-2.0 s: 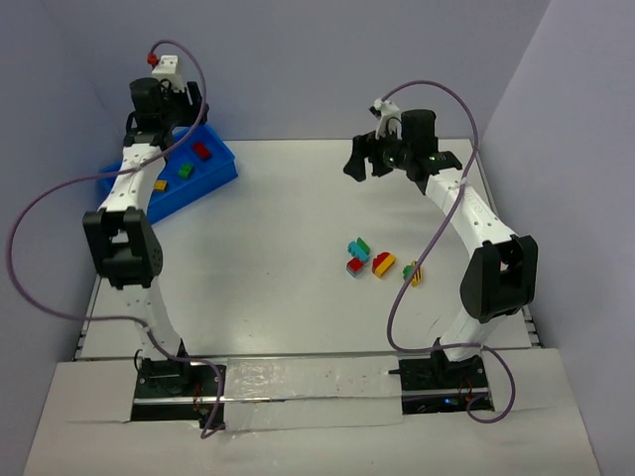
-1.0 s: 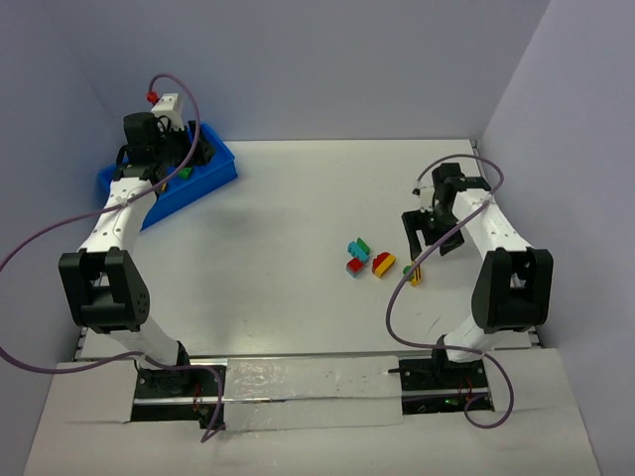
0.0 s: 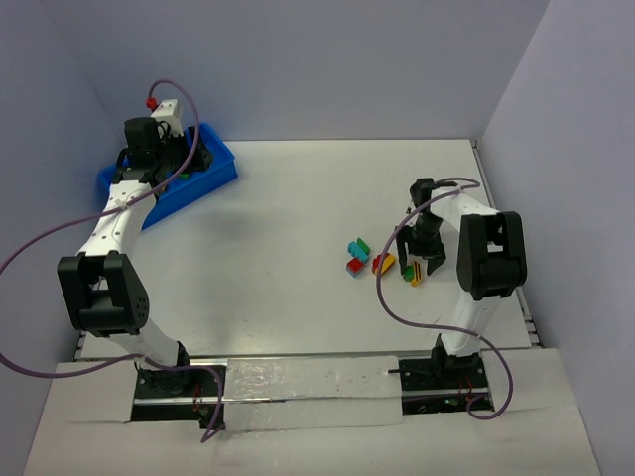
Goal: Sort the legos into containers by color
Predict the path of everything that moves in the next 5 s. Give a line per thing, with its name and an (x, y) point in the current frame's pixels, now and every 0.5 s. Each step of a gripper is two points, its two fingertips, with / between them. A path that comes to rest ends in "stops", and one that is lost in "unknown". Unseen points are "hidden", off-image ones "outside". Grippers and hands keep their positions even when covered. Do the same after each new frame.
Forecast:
small green lego brick: (408, 273) (406, 272) (364, 140) (345, 137) (326, 134) (321, 131) (319, 129) (319, 126) (308, 138) (294, 156) (295, 162)
yellow lego with black stripes: (416, 274) (414, 272) (371, 146) (352, 143) (332, 140) (327, 137) (325, 135) (324, 131) (312, 144) (298, 164) (299, 170)
robot's left gripper: (189, 158)/(213, 157) (191, 160)/(215, 159) (240, 135)/(258, 136) (306, 140)/(321, 146) (310, 132)/(326, 136) (314, 132)/(329, 135) (316, 129)/(329, 131) (317, 128)/(327, 129) (297, 146)/(301, 146) (296, 157)/(296, 164) (300, 164)/(298, 172)
robot's right gripper: (403, 274)/(428, 274) (401, 272)/(417, 273) (366, 142)/(379, 148) (327, 130)/(334, 143) (321, 129)/(327, 143) (317, 127)/(323, 141) (316, 125)/(322, 138) (316, 123)/(321, 137) (335, 119)/(343, 138) (314, 164)/(316, 153) (308, 181)/(309, 165)

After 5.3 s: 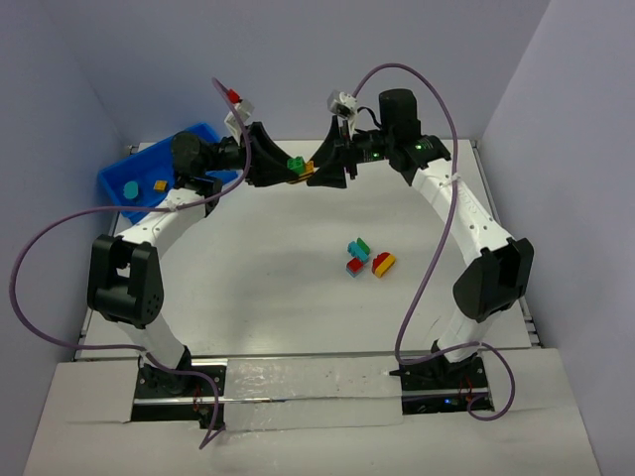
small green lego brick: (296, 166) (298, 170) (299, 171) (298, 170) (297, 169) (298, 169) (296, 162) (262, 138) (190, 122) (167, 141) (168, 144)
yellow lego with black stripes: (301, 174) (303, 178) (303, 178) (301, 178) (300, 177) (300, 178) (299, 179) (302, 185) (303, 188) (301, 181) (302, 179)
robot's left gripper: (300, 166)/(298, 175) (301, 170)/(300, 178) (302, 170)/(300, 179) (302, 169)/(300, 179) (302, 167)/(300, 178) (301, 161)/(300, 175) (300, 163)/(299, 171) (277, 124)/(278, 132) (166, 115)/(176, 115) (161, 146)/(172, 144) (163, 141)/(173, 140)
robot's right gripper: (306, 182)/(306, 165) (305, 185)/(306, 172) (306, 184)/(307, 172) (305, 183)/(306, 172) (304, 182)/(306, 170) (304, 182)/(306, 170) (304, 182)/(306, 170) (309, 197)/(311, 186) (308, 192)/(311, 182) (304, 185)/(309, 176) (306, 182)/(312, 174)

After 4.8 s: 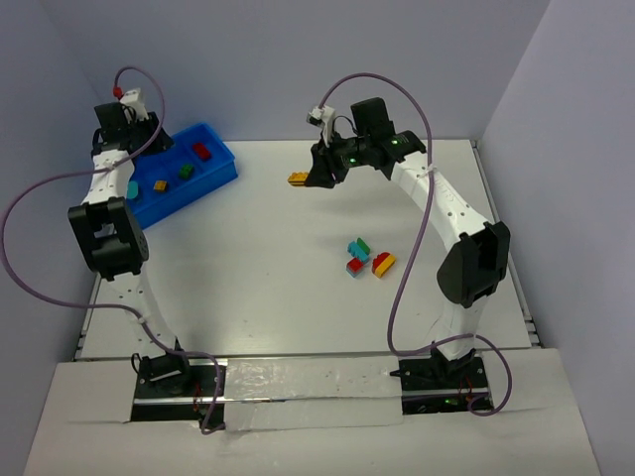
small green lego brick: (167, 143) (170, 148) (175, 156) (174, 166) hidden hidden hidden hidden (174, 166) stops
yellow lego with black stripes: (302, 179) (304, 177) (304, 177) (297, 173) (285, 164) (272, 155) (263, 164) (261, 166) (188, 123) (146, 147) (140, 161)
robot's left gripper: (162, 144)/(172, 142) (168, 152)/(178, 150) (161, 141)/(179, 140) (172, 129)/(189, 129) (246, 142)/(250, 143) (258, 169)/(257, 159) (258, 166)/(255, 156) (257, 162)/(257, 159) (198, 129)/(199, 126) (138, 135)/(143, 134) (133, 157)/(139, 156)
robot's right gripper: (305, 183)/(310, 175) (307, 182)/(313, 173) (307, 181)/(313, 173) (301, 180)/(305, 172) (287, 172)/(292, 162) (272, 160)/(278, 147) (269, 171)/(275, 157) (265, 175)/(270, 161) (262, 183)/(276, 150) (289, 178)/(309, 151) (302, 179)/(323, 155)

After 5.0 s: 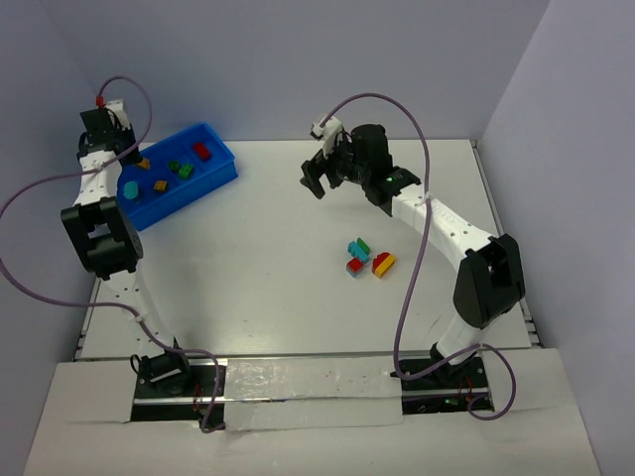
yellow lego with black stripes: (140, 162) (150, 169) (155, 174) (155, 174) (155, 174) (155, 174) hidden hidden hidden hidden (155, 174)
long teal lego brick: (357, 252) (357, 252) (357, 252) (357, 252) (357, 252) (357, 252) (350, 242) (344, 232) (335, 216) (321, 174) (307, 140)
green rounded lego brick: (363, 245) (363, 245) (363, 245) (363, 245) (363, 245) (363, 245) hidden hidden hidden hidden (316, 141)
robot's left gripper: (134, 158)/(140, 157) (135, 162)/(154, 160) (135, 137)/(160, 135) (179, 134)/(205, 138) (179, 146)/(208, 149) (181, 150)/(210, 151) (189, 153)/(217, 152) (192, 154)/(220, 153) (214, 169)/(236, 168) (258, 156)/(277, 159) (285, 160)/(295, 155)
robot's right gripper: (302, 180)/(323, 155) (309, 182)/(331, 158) (333, 193)/(352, 174) (355, 234)/(370, 218) (355, 249)/(371, 238) (355, 252)/(371, 242) (352, 247)/(362, 241) (346, 246)/(359, 240) (330, 206)/(342, 204) (318, 144)/(327, 155) (301, 135)/(308, 144)

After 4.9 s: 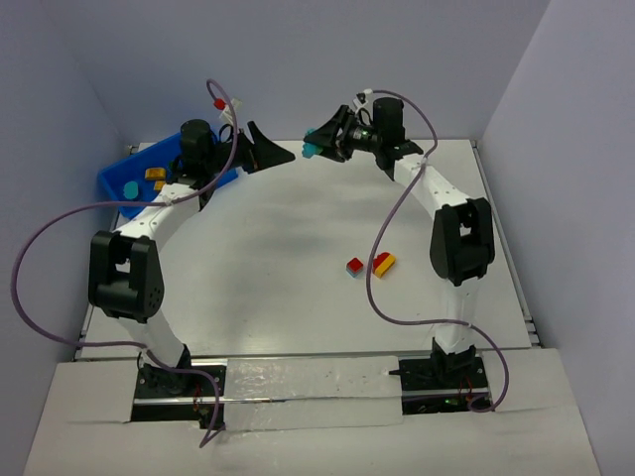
long teal lego brick: (311, 144) (299, 136) (293, 141) (292, 143) (291, 140) (288, 143) (287, 146) (284, 149) (216, 135) (134, 127) (127, 172)
green rounded lego brick: (319, 145) (308, 137) (302, 140) (301, 142) (300, 140) (298, 143) (297, 146) (294, 149) (302, 154) (310, 159) (312, 161)
robot's left gripper: (282, 159)/(293, 155) (287, 159)/(296, 154) (292, 158)/(299, 154) (294, 154)/(297, 152) (292, 150)/(294, 149) (290, 153)/(289, 154) (289, 155)/(289, 156) (288, 159)/(287, 160) (231, 135)/(232, 135) (139, 138)/(148, 133) (127, 183)/(136, 178)
robot's right gripper: (304, 140)/(311, 150) (294, 135)/(302, 141) (286, 142)/(294, 147) (286, 144)/(294, 149) (286, 139)/(298, 147) (296, 134)/(297, 138) (294, 142)/(294, 142) (290, 151)/(290, 150) (296, 157)/(298, 157) (305, 161)/(310, 160) (307, 163)/(312, 162)

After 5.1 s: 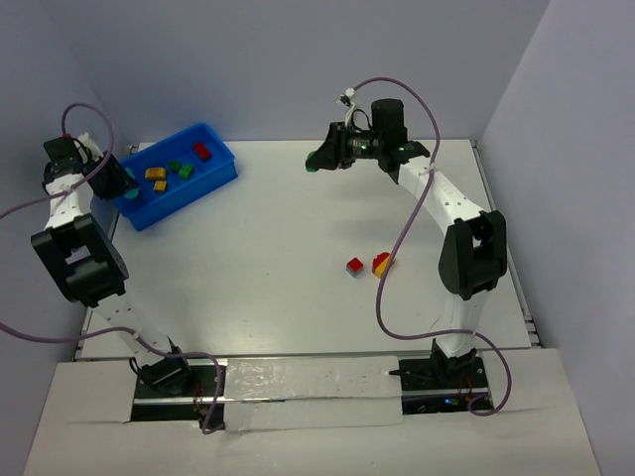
long teal lego brick: (128, 178) (126, 189) (135, 199) (141, 200) stops
green rounded lego brick: (313, 162) (313, 162) (309, 152) (303, 134) (296, 132) (293, 131) (292, 130) (278, 122) (170, 132) (162, 148) (169, 153)
robot's left gripper: (128, 190)/(138, 184) (124, 198)/(133, 192) (122, 195)/(142, 184) (197, 136)/(215, 140) (261, 136)/(278, 145) (275, 130)/(293, 138) (285, 128)/(298, 134) (282, 125)/(291, 129) (161, 143)/(171, 140) (159, 160)/(168, 156) (177, 159)/(186, 156)
robot's right gripper: (307, 164)/(313, 162) (307, 163)/(313, 161) (307, 159)/(313, 158) (297, 134)/(302, 136) (290, 127)/(295, 133) (285, 129)/(290, 135) (285, 126)/(290, 131) (283, 122)/(294, 132) (320, 136)/(342, 143) (331, 157)/(356, 156) (338, 163)/(365, 159)

